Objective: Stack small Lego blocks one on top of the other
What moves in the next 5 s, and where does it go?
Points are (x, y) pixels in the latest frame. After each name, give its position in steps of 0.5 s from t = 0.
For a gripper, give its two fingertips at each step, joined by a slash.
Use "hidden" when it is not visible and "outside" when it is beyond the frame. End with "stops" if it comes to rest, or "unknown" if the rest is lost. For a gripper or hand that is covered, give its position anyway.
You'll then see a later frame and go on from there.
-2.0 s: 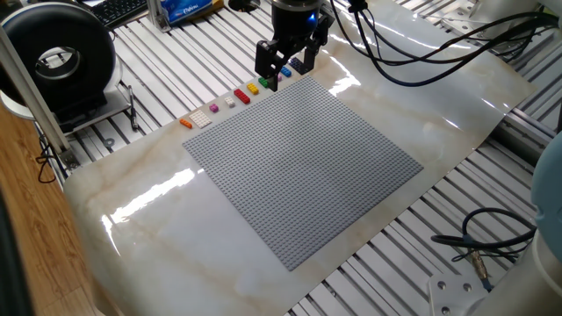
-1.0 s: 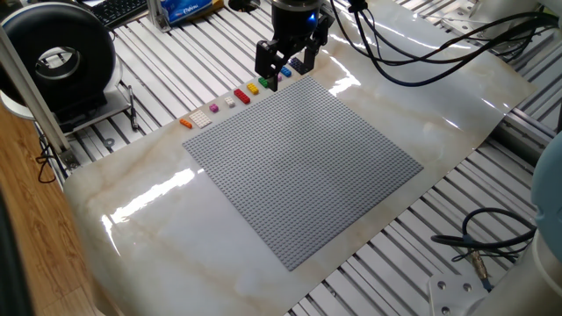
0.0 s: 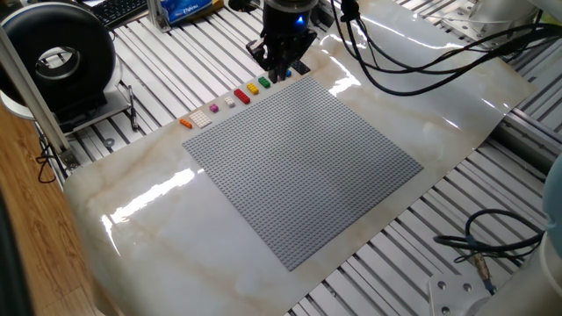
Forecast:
gripper: (275, 80)/(275, 80) (281, 79)/(281, 79) (290, 75)/(290, 75) (293, 74)/(293, 74) (295, 76)/(295, 76) (298, 83)/(298, 83) (297, 83)/(297, 83) (296, 81)/(296, 81) (297, 81)/(298, 81) (301, 78)/(302, 78) (302, 70)/(302, 70)

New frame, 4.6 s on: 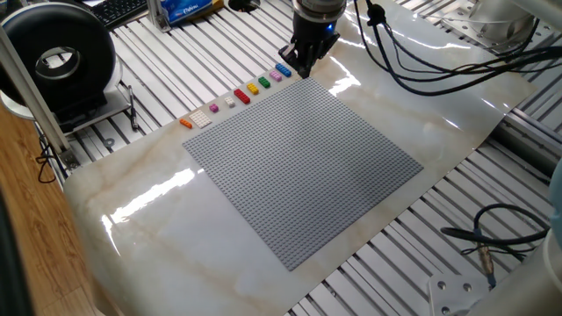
gripper: (302, 76)/(302, 76) (302, 68)/(302, 68) (303, 59)/(303, 59) (302, 62)/(302, 62) (302, 61)/(303, 61) (300, 58)/(300, 58) (296, 57)/(296, 57) (294, 59)/(294, 59) (290, 58)/(291, 57) (288, 55)/(289, 55) (293, 57)/(296, 56)

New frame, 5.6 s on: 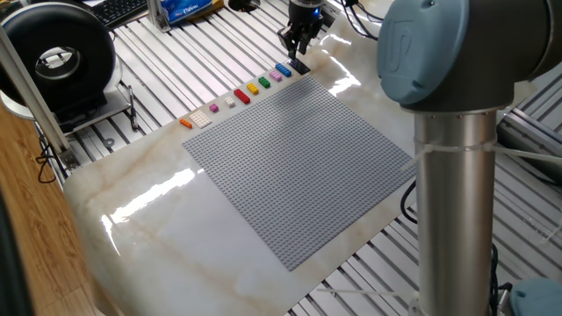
gripper: (290, 60)/(299, 55) (291, 63)/(302, 57) (291, 67)/(303, 61) (289, 68)/(301, 62) (288, 69)/(300, 63) stops

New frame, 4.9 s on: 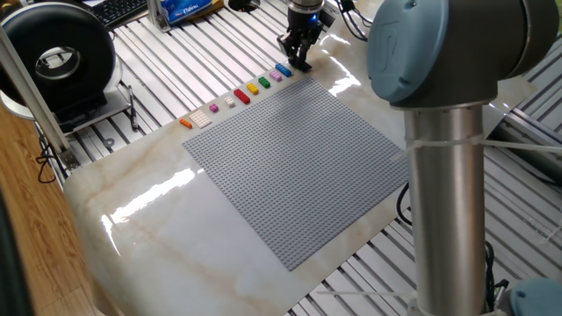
black Lego plate: (300, 64) (302, 62) (295, 66) (288, 71) (283, 83) (281, 94) (280, 99) stops
gripper: (294, 64)/(295, 64) (296, 63)/(296, 63) (293, 63)/(293, 63) (284, 69)/(284, 69) (276, 82)/(276, 82) (276, 94)/(276, 94) (272, 99)/(273, 99) (273, 100)/(273, 100) (275, 95)/(276, 95) stops

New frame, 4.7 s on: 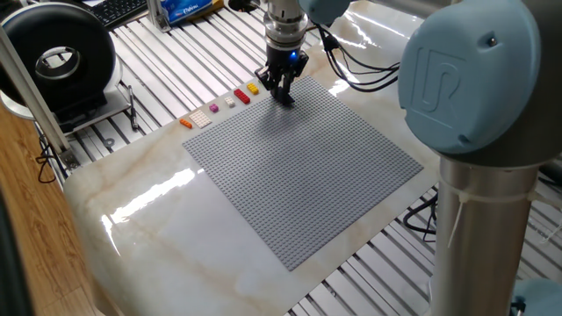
gripper: (278, 95)/(278, 95) (277, 98)/(278, 98) (280, 102)/(280, 102) (280, 106)/(281, 106) (279, 106)/(279, 106) (276, 105)/(277, 105) (274, 104)/(278, 102) (269, 104)/(280, 98) (263, 105)/(275, 100) (269, 104)/(274, 102) (272, 100)/(272, 100)

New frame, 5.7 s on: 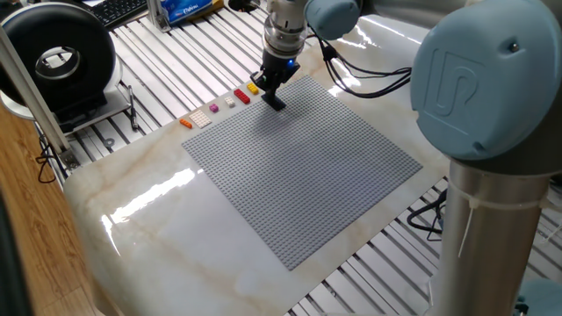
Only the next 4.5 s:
gripper: (272, 101)/(272, 101) (271, 103)/(271, 103) (272, 100)/(272, 100) (273, 99)/(273, 99) (277, 103)/(278, 103) (276, 106)/(276, 106) (279, 103)/(279, 103) (284, 90)/(284, 90) (301, 74)/(301, 74) (323, 70)/(323, 70)

